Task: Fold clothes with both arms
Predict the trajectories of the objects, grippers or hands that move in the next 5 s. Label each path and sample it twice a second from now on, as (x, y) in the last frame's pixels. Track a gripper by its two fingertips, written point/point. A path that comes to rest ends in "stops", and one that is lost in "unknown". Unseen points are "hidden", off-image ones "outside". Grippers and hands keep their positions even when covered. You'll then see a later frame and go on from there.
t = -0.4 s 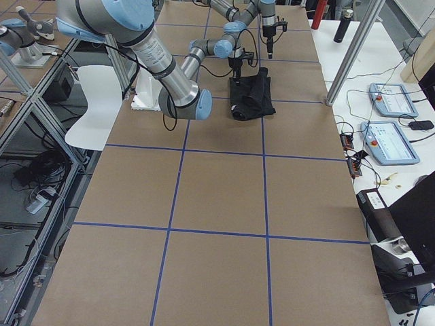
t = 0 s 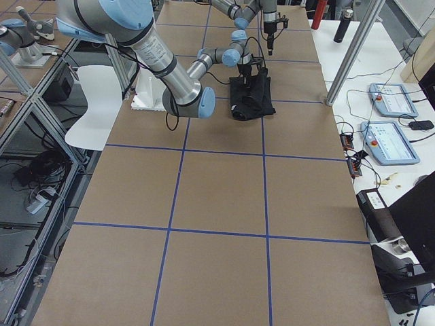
robot's left gripper: (271, 51)/(270, 55) (271, 50)/(270, 55) (271, 49)/(270, 53) (270, 46)/(269, 51) (271, 32)/(267, 38) (266, 9)/(263, 15) outside/(259, 5) outside outside stops
robot's right gripper: (249, 90)/(249, 90) (266, 88)/(266, 88) (282, 86)/(282, 86) (283, 84)/(283, 86) (277, 105)/(278, 115) (268, 142)/(273, 157) (261, 176)/(266, 195) (242, 207)/(245, 230) (229, 219)/(232, 244) stops

